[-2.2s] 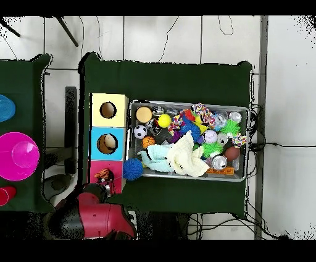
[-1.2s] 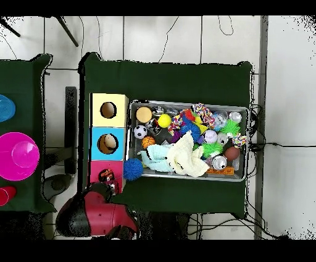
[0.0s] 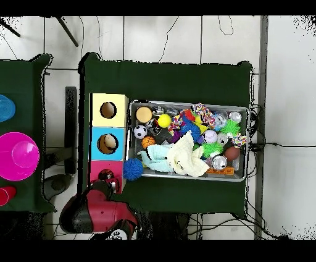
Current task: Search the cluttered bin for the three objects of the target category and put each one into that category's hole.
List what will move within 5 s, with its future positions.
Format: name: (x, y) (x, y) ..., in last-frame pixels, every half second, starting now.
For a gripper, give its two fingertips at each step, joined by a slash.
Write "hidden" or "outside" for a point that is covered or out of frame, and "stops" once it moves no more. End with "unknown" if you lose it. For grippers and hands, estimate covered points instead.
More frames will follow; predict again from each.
blue spiky ball: (132, 169) (138, 157) (140, 152) stops
gripper: (112, 173)/(114, 173) (108, 172)/(115, 171) (108, 172)/(115, 171) (110, 172)/(114, 171) (110, 172)/(110, 172) (110, 175)/(110, 175) (110, 181)/(110, 181) (110, 184)/(110, 184) (115, 179)/(115, 179) (116, 172)/(116, 172) (116, 171)/(116, 171)

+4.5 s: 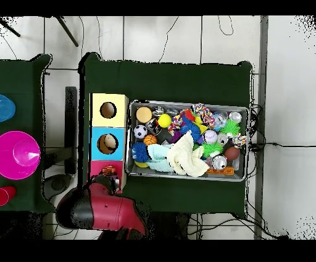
orange and black striped toy: (109, 171) (109, 171) (106, 172) (102, 175) (104, 176) (105, 176) (105, 177) hidden hidden hidden hidden
gripper: (116, 172)/(116, 172) (116, 171)/(116, 171) (114, 173)/(114, 173) (107, 180)/(107, 180) (109, 180)/(109, 180) (112, 178)/(112, 178) (113, 177)/(113, 177) (108, 174)/(114, 173) (107, 174)/(115, 174) (109, 174)/(113, 174) (111, 174)/(111, 174)

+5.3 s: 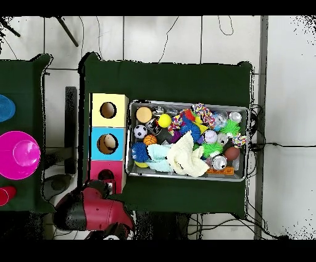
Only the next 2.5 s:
gripper: (110, 175)/(110, 175) (111, 180)/(111, 180) (110, 181)/(110, 181) (110, 183)/(110, 183) (111, 180)/(111, 180) (123, 176)/(123, 176)

